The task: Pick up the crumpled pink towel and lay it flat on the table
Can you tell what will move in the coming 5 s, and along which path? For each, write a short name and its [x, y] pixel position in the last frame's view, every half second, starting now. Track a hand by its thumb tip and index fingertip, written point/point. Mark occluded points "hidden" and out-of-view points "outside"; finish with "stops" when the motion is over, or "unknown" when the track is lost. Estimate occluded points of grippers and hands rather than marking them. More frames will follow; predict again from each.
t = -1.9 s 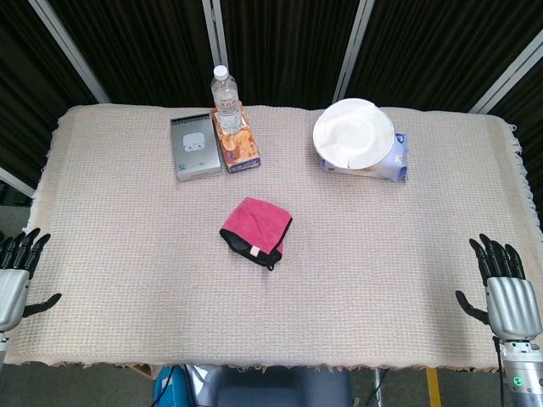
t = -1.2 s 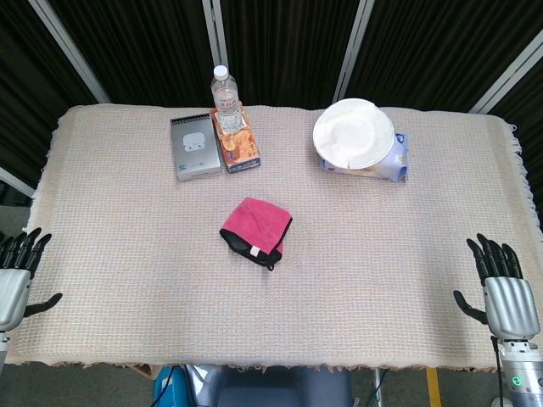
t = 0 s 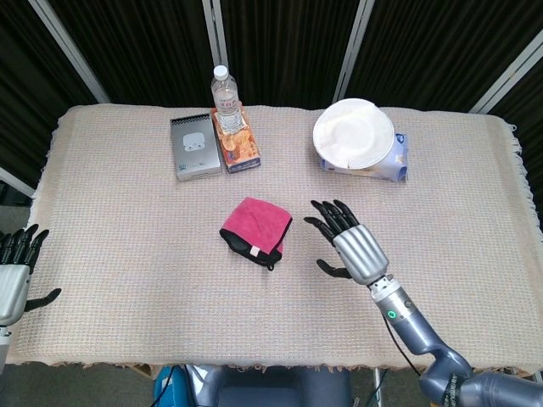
pink towel with black backing: [256, 231] [256, 231] [256, 231] [256, 231] [256, 231] [256, 231] [256, 231] [256, 231] [257, 230] [262, 229] [280, 230]
left robot hand: [60, 289]/[48, 230] [63, 290]/[51, 231] [64, 291]/[53, 231] [67, 291]/[55, 231] [67, 291]/[56, 231] [68, 292]/[57, 232] [70, 293]/[60, 233] [71, 293]/[61, 234] [72, 294]/[62, 234] [74, 294]/[65, 235] [78, 294]/[70, 235]
right robot hand: [318, 260]/[305, 219] [277, 277]/[273, 248] [271, 276]/[267, 253] [271, 275]/[268, 254] [269, 271]/[267, 253] [269, 268]/[268, 253] [271, 265]/[270, 256] [271, 262]/[270, 256] [276, 253]/[275, 246] [293, 218]/[292, 211] [304, 183]/[304, 174]

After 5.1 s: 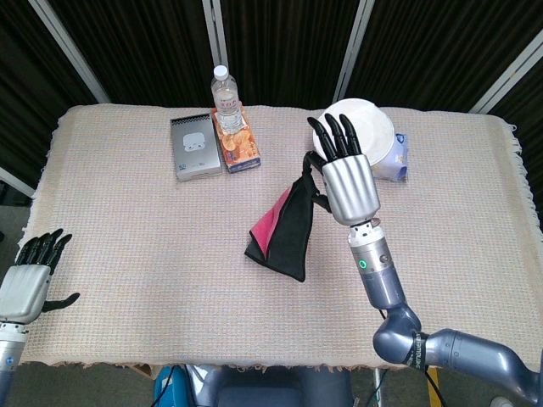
pink towel with black backing: [284, 231] [293, 200] [298, 186] [300, 187] [296, 188] [294, 189] [291, 191] [289, 192] [287, 195] [283, 193] [281, 189]
left robot hand: [79, 294]/[71, 235] [90, 292]/[81, 232] [127, 248]/[115, 187] [187, 222]/[171, 159] [231, 224]/[216, 163] [259, 226]/[248, 164] [268, 226]/[256, 166] [285, 227]/[272, 167] [277, 219]/[263, 160] [262, 210]/[249, 157] [252, 201]/[246, 184]
right robot hand: [306, 176]/[306, 166] [308, 136]/[307, 125] [309, 129]/[308, 119] [307, 129]/[306, 119] [302, 127]/[301, 117] [294, 127]/[294, 117] [294, 130]/[293, 119] stops

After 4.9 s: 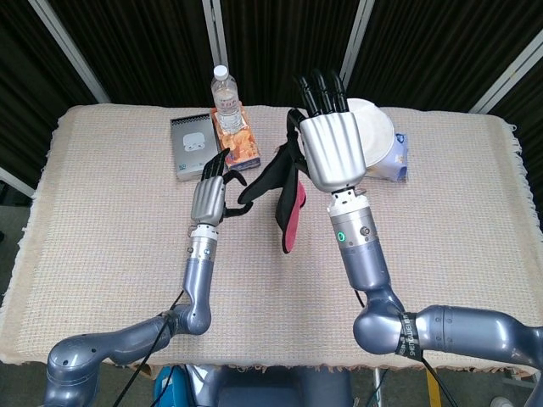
pink towel with black backing: [281, 189] [282, 187] [288, 190] [287, 187] [277, 182] [285, 181] [292, 179] [283, 207] [273, 228] [271, 235] [271, 240]
left robot hand: [252, 203]/[246, 184] [251, 197]/[247, 186] [248, 189]/[246, 183] [239, 175]/[238, 168] [229, 163]/[229, 154] [234, 157]/[233, 149] [244, 168]/[244, 161] [232, 217]/[231, 209] [216, 254]/[214, 246] [216, 266]/[213, 258] [214, 273]/[213, 266]
right robot hand: [292, 133]/[291, 122] [296, 135]/[295, 124] [307, 136]/[306, 125] [325, 141]/[326, 131] [341, 150]/[342, 142] [354, 146]/[354, 138] [359, 157]/[360, 149] [352, 209]/[352, 202] [343, 249]/[343, 242] [341, 265]/[341, 258] [333, 273]/[333, 266]

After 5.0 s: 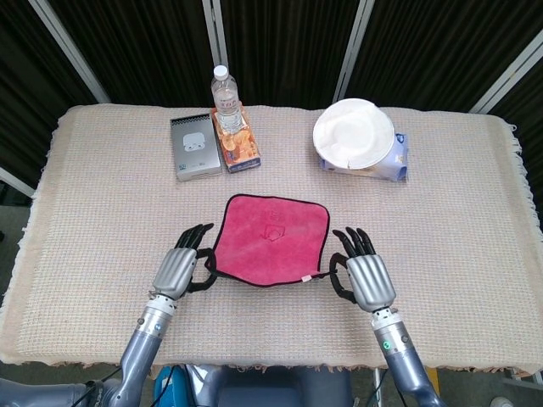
pink towel with black backing: [271, 241] [270, 246] [269, 249] [265, 254] stops
left robot hand: [214, 274]/[213, 267] [216, 281]/[215, 274] [214, 286]/[213, 279] [208, 293]/[206, 284] [203, 311]/[211, 268] [192, 303]/[205, 245] [175, 274]/[187, 229] [167, 271]/[183, 228] [181, 248]/[207, 210] [208, 248]/[234, 213] [211, 247]/[235, 212]
right robot hand: [333, 274]/[333, 267] [322, 287]/[322, 280] [316, 294]/[316, 286] [314, 301]/[314, 290] [313, 310]/[306, 273] [323, 303]/[319, 255] [347, 298]/[347, 248] [358, 296]/[361, 246] [360, 294]/[363, 244] [364, 291]/[369, 241] [363, 291]/[368, 241]

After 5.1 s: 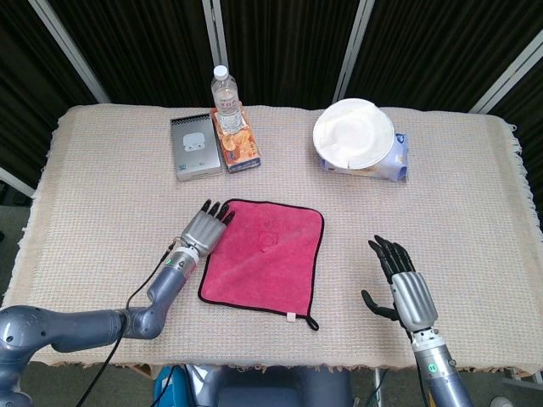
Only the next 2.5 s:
left robot hand: [210, 247]/[234, 212] [206, 242]/[228, 209] [201, 241]/[224, 206] [197, 240]/[221, 205] [187, 241]/[208, 203] [154, 252]/[156, 199]
right robot hand: [363, 291]/[368, 241] [360, 293]/[365, 243] [360, 293]/[364, 243] [360, 294]/[364, 244] [362, 293]/[366, 243] [375, 288]/[380, 239]

